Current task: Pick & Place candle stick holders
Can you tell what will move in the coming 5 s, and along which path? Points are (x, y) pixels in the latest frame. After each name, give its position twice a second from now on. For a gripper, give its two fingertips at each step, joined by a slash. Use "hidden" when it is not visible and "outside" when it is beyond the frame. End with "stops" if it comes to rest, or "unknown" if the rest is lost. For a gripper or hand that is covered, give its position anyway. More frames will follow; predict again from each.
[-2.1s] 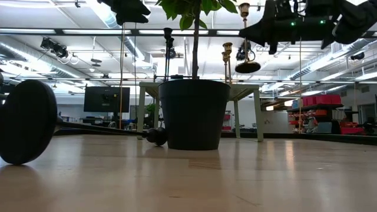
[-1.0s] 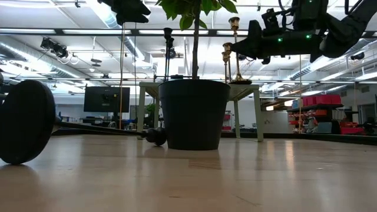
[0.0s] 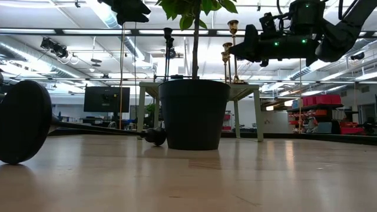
tall black candlestick holder: (80, 125) (80, 125) (82, 125) (80, 125) (80, 125) (82, 125) (80, 125) (81, 125) (76, 126) (71, 126) (67, 127)
robot's left gripper: (149, 21)/(150, 13) (149, 21)/(150, 13) (149, 21)/(150, 13) (149, 21)/(150, 13) (149, 21)/(150, 13) (146, 24)/(148, 16) (116, 27)/(121, 17) (89, 80)/(99, 66) (86, 115)/(102, 98) (77, 145)/(96, 130) (72, 155)/(80, 150)
robot's right gripper: (228, 51)/(229, 52) (227, 51)/(229, 53) (228, 47)/(232, 51) (232, 46)/(237, 50) (245, 40)/(247, 44) (260, 28)/(259, 34) (274, 28)/(270, 35) (273, 23)/(270, 30) stops

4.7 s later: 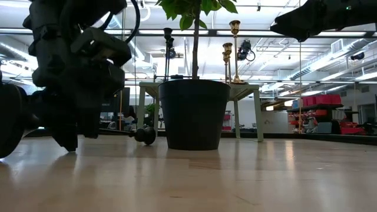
tall black candlestick holder: (68, 127) (67, 127) (78, 72) (91, 34) (90, 27) (83, 35) (85, 38) (106, 39) (130, 41) (144, 36) (158, 38)
robot's left gripper: (71, 152)/(89, 140) (74, 154)/(75, 154) (93, 89)/(93, 89) (109, 40)/(109, 40) (105, 32)/(105, 32) (96, 49)/(96, 49) (100, 45)/(100, 45) (138, 48)/(138, 48) (145, 53)/(145, 53) (152, 47)/(152, 47) (168, 47)/(168, 47)
robot's right gripper: (273, 24)/(270, 30) (273, 24)/(270, 30) (273, 26)/(271, 32) (273, 22)/(270, 29) (273, 20)/(270, 27) (273, 19)/(270, 26) (273, 16)/(270, 24) (273, 15)/(270, 24) (275, 13)/(270, 21) stops

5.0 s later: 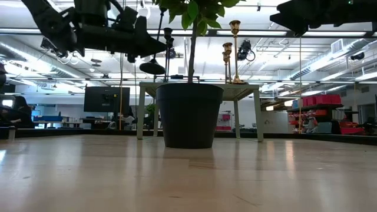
tall black candlestick holder: (158, 38) (162, 43) (163, 45) (163, 49) stops
robot's left gripper: (168, 47)/(168, 47) (173, 51)/(173, 51) (173, 55)/(173, 55) (174, 61)/(174, 61) (177, 64)/(177, 63) (175, 62)/(176, 61) (174, 65)/(177, 61) (163, 60)/(167, 55) (141, 52)/(142, 46) (129, 56)/(129, 49) (109, 85)/(107, 79)
robot's right gripper: (275, 11)/(270, 20) (275, 11)/(270, 20) (275, 11)/(270, 20) (275, 11)/(270, 19) (275, 11)/(270, 20) (275, 12)/(270, 20) (275, 13)/(270, 21) (275, 13)/(270, 21) (274, 18)/(270, 26) (274, 22)/(270, 30) (277, 50)/(273, 58)

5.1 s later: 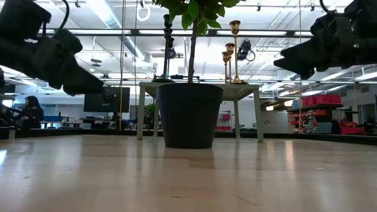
robot's left gripper: (107, 90)/(104, 85) (105, 92)/(102, 88) (106, 69)/(102, 60) (101, 30)/(95, 15) (102, 33)/(97, 18) (102, 34)/(98, 20) stops
robot's right gripper: (278, 55)/(274, 63) (280, 62)/(275, 69) (284, 50)/(279, 59) (310, 4)/(298, 19) outside/(302, 9) stops

